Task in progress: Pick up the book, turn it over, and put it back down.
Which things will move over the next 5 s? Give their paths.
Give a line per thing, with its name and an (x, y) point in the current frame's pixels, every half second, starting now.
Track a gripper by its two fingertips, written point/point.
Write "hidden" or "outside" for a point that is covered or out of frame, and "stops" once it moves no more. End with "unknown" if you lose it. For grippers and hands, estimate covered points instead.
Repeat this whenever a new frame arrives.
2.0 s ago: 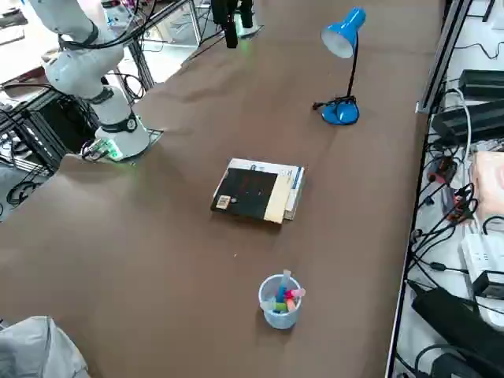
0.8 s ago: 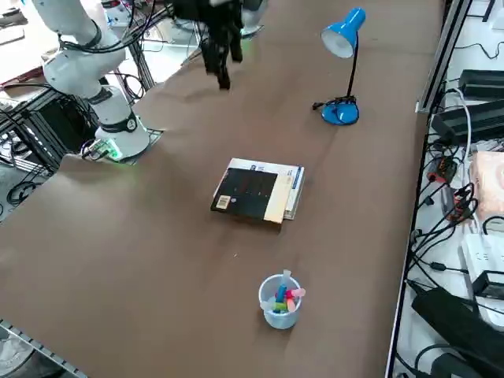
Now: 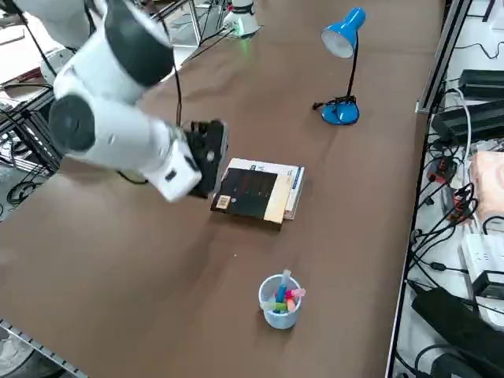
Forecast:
gripper: (218, 185)/(224, 148) (221, 207)/(225, 174) (221, 213)/(224, 187) (224, 219)/(228, 196) (224, 226)/(230, 205) (227, 227)/(232, 207) (233, 229)/(238, 208) (238, 226)/(243, 205) (241, 223)/(245, 202) (244, 218)/(248, 197) (246, 214)/(248, 193)

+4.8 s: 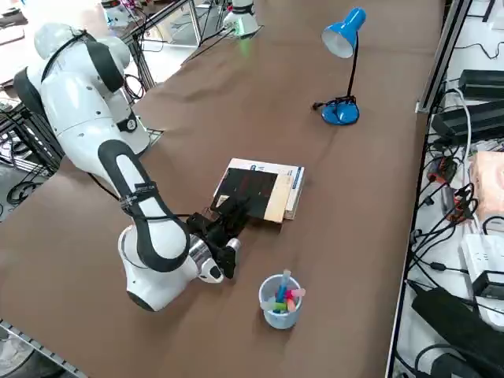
black book with cream band: (253, 195) (254, 192) (255, 190) (255, 188) (256, 186) (249, 183) (235, 177) (221, 172) (226, 165) (233, 154) (243, 141)
gripper: (245, 216)/(248, 195) (246, 213)/(248, 193) (247, 209)/(248, 193) (247, 205)/(248, 193) (247, 201)/(248, 195) (247, 197)/(247, 194) (243, 190)/(243, 187) (233, 173)/(234, 169) (232, 158)/(233, 154) (238, 142)/(239, 139) (258, 121)/(258, 120)

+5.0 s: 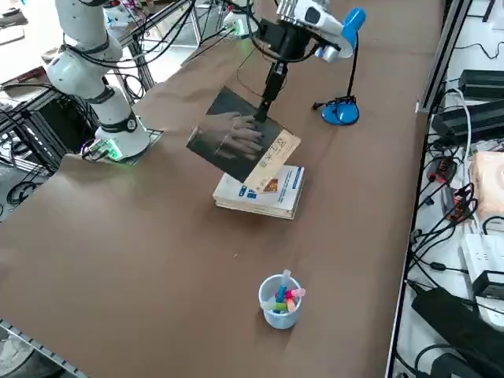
black book with cream band: (243, 141) (253, 138) (263, 135) (261, 145) (258, 155) (260, 160) (264, 164) (266, 167) (265, 170) (263, 173) (262, 175)
gripper: (258, 121)/(258, 120) (270, 110)/(270, 110) (276, 112)/(275, 113) (269, 123)/(269, 125) (266, 134)/(266, 136) (266, 143)/(266, 144) (270, 144)/(270, 145) (273, 145)/(273, 147) (272, 148)/(272, 150) (270, 152)/(270, 154) (268, 155)/(269, 156)

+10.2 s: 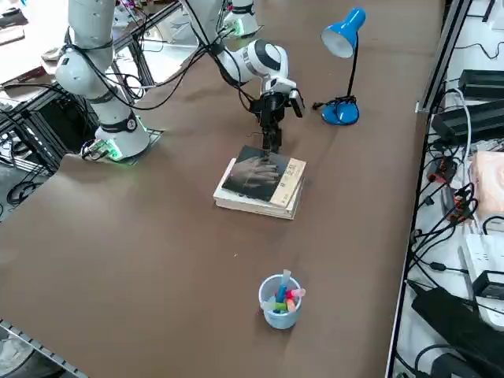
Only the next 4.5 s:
gripper: (266, 149)/(274, 160) (262, 149)/(270, 159) (262, 146)/(270, 155) (260, 148)/(269, 157) (264, 125)/(273, 129) (256, 96)/(267, 93) (252, 76)/(266, 63) (247, 59)/(265, 43) (237, 53)/(256, 36) (231, 51)/(250, 33)

